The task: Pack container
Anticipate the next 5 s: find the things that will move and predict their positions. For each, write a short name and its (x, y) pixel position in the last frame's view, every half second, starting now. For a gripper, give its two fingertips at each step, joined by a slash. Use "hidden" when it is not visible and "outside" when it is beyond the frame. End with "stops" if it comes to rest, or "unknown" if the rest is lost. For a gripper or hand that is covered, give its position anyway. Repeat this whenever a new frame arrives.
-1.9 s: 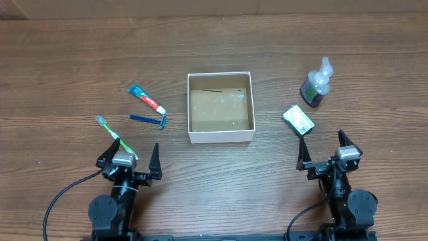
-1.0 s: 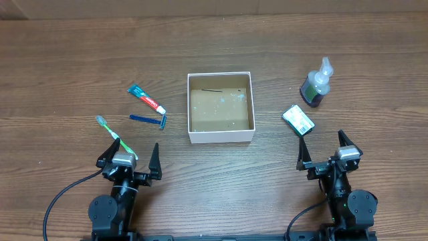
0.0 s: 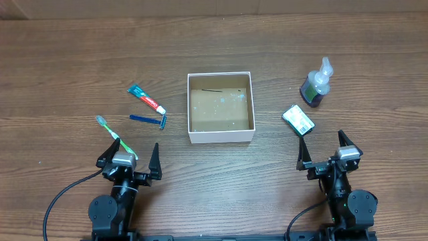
robot's right gripper: (301, 138)/(338, 132) (301, 138)/(338, 132) (301, 138)/(338, 132) (311, 130)/(353, 120) (310, 82)/(350, 75) (312, 67)/(347, 68) (317, 62)/(349, 66) (314, 64)/(339, 68) (310, 68)/(333, 72) (317, 68)/(325, 69) (319, 71)/(324, 71)

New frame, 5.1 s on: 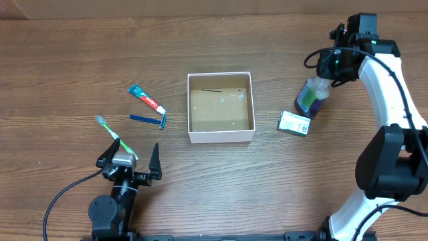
clear pump soap bottle: (314, 91) (309, 60) (208, 83) (207, 81) (207, 78) (204, 81) (203, 86) stops
robot's right gripper: (319, 71)/(324, 71) (311, 33)/(316, 33) (200, 62)/(203, 57) (193, 63)/(196, 58) (196, 60)/(199, 56) (192, 67)/(195, 63) (192, 73)/(195, 68) (183, 79)/(199, 56) (224, 47)/(258, 37) (278, 58)/(311, 68) (294, 104)/(325, 116)

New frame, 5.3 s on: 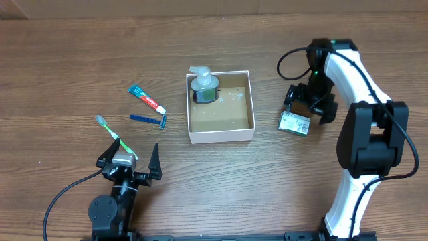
green and white soap packet: (294, 124) (291, 121) (288, 119) (287, 117) (288, 116) (290, 106) (263, 95) (235, 95) (234, 106) (233, 100) (233, 100)
robot's right gripper: (288, 114)/(317, 124) (277, 119)/(306, 127) (268, 119)/(297, 124) (278, 110)/(295, 117) (280, 113)/(294, 118) (284, 99)/(299, 104) (246, 85)/(263, 85) (225, 88)/(240, 87) (225, 100)/(240, 99) (225, 93)/(240, 92) (226, 92)/(240, 91)

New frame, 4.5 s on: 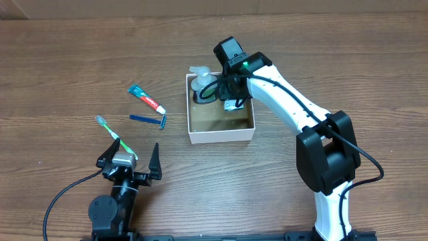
robot's left gripper: (120, 139)/(156, 144) (120, 139)/(156, 144) (120, 139)/(156, 144) (120, 139)/(156, 144) (120, 139)/(156, 144) (120, 139)/(156, 144) (120, 139)/(156, 144) (120, 139)/(156, 144) (121, 140)/(158, 147) (103, 150)/(148, 159) (103, 133)/(144, 133)
robot's right gripper: (225, 93)/(240, 92) (226, 92)/(240, 91) (226, 92)/(240, 91) (225, 92)/(242, 91) (225, 94)/(244, 92) (231, 76)/(257, 75) (307, 64)/(343, 78) (364, 63)/(396, 87) (369, 63)/(401, 88) stops

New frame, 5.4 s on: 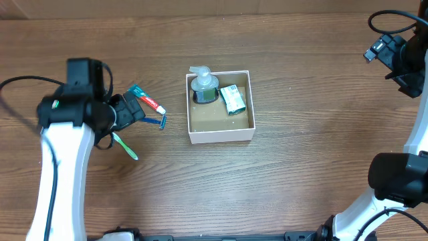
green toothbrush: (116, 137) (116, 137) (116, 137) (117, 137) (117, 135) (113, 120) (110, 104) (164, 90) (224, 89) (233, 107) (230, 107)
robot's left gripper: (105, 131)/(137, 112) (99, 140)/(128, 121) (113, 155)/(135, 138) (122, 156)/(134, 146) (128, 150)/(133, 146) (130, 151)/(131, 151) (120, 133)/(121, 132) (149, 91)/(150, 91) (217, 109)/(217, 110) (213, 113)/(213, 114) (202, 109)/(202, 110)

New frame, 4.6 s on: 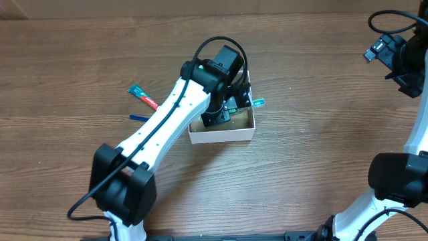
green toothbrush: (233, 108) (229, 106) (225, 105) (223, 109) (221, 122) stops
robot's left gripper: (214, 114)/(214, 115) (200, 108)/(200, 109) (204, 108)/(205, 109) (205, 112)/(205, 113) (203, 108)/(207, 122) (190, 60)/(216, 87) (144, 67)/(184, 70) (120, 106)/(146, 81) (138, 129)/(155, 102) (141, 133)/(157, 107) (143, 132)/(157, 109)

